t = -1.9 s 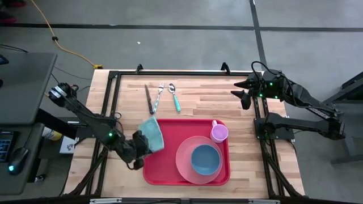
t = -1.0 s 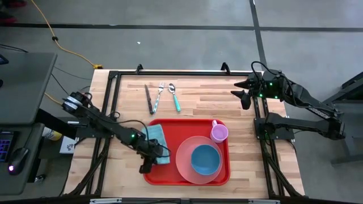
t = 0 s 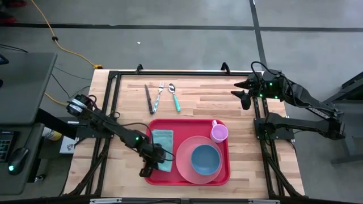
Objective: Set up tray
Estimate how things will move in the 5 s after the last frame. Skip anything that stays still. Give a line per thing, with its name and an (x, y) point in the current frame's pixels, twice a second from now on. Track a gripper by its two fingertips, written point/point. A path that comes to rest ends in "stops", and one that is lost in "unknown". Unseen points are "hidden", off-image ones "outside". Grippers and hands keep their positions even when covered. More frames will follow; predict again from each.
robot's left gripper: (157, 170)/(157, 170) (160, 171)/(160, 171) (161, 171)/(161, 171) (162, 170)/(161, 173) (166, 170)/(165, 176) (165, 140)/(165, 147) (139, 100)/(145, 103) (140, 92)/(147, 93) (141, 91)/(147, 93) (146, 94)/(152, 97) (141, 98)/(147, 100)

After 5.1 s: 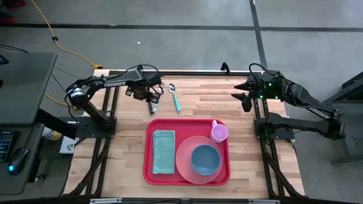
black-handled knife: (149, 100) (149, 100) (149, 100) (149, 100) (149, 100) (149, 100) (148, 97) (148, 95) (148, 107) (149, 124) (157, 134)
robot's left gripper: (142, 99)/(148, 101) (145, 107)/(151, 107) (147, 104)/(153, 103) (148, 105)/(154, 104) (148, 106)/(154, 106) (149, 106)/(153, 106) (148, 104)/(150, 104) (149, 98)/(150, 98) (143, 113)/(145, 114) (145, 134)/(147, 135) (155, 143)/(157, 143)

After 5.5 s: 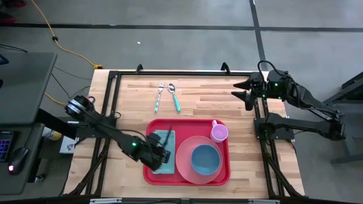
black-handled knife: (166, 143) (168, 134) (172, 128) (177, 138) (176, 142) (173, 145) (172, 148) (173, 150) stops
robot's left gripper: (162, 150)/(164, 151) (170, 137)/(172, 137) (173, 138)/(175, 139) (178, 147)/(181, 147) (169, 148)/(171, 149) (164, 150)/(167, 151) (167, 158)/(169, 158) (171, 159)/(173, 160) (170, 158)/(175, 160) (171, 156)/(175, 157) (168, 133)/(170, 133)
robot's right gripper: (231, 93)/(233, 86) (234, 101)/(234, 93) (238, 106)/(238, 98) (239, 107)/(238, 99) stops

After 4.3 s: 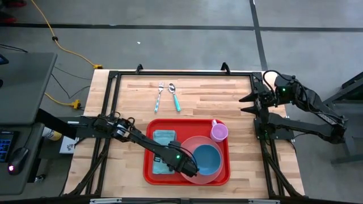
robot's left gripper: (170, 157)/(175, 158) (170, 144)/(173, 145) (167, 111)/(170, 112) (165, 90)/(167, 92) (162, 86)/(164, 87) (157, 103)/(159, 103) (156, 104)/(160, 105) (150, 98)/(159, 100) (154, 94)/(162, 98) stops

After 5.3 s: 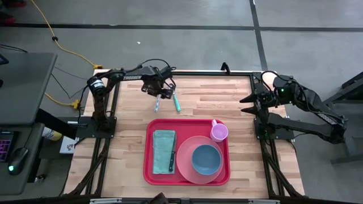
teal-handled fork: (159, 97) (159, 97) (159, 97) (159, 97) (159, 97) (159, 97) (161, 97) (160, 94) (157, 94) (155, 106) (159, 122)
robot's left gripper: (156, 96)/(164, 99) (151, 100)/(157, 103) (157, 100)/(163, 102) (155, 101)/(161, 104) (154, 105)/(160, 108) (155, 105)/(160, 107) (157, 106)/(158, 106) (156, 103)/(156, 103) (153, 101)/(154, 101) (146, 120)/(147, 120) (148, 141)/(149, 141)

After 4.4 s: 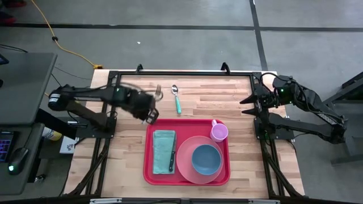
teal-handled fork: (154, 103) (159, 119) (163, 135) (165, 146) (167, 150) stops
robot's left gripper: (147, 115)/(147, 116) (146, 137)/(147, 138) (159, 150)/(159, 150) (160, 157)/(161, 158) (163, 161)/(164, 162) (164, 162)/(165, 162) (166, 159)/(167, 159) (164, 164)/(165, 164) (166, 163)/(168, 164) stops

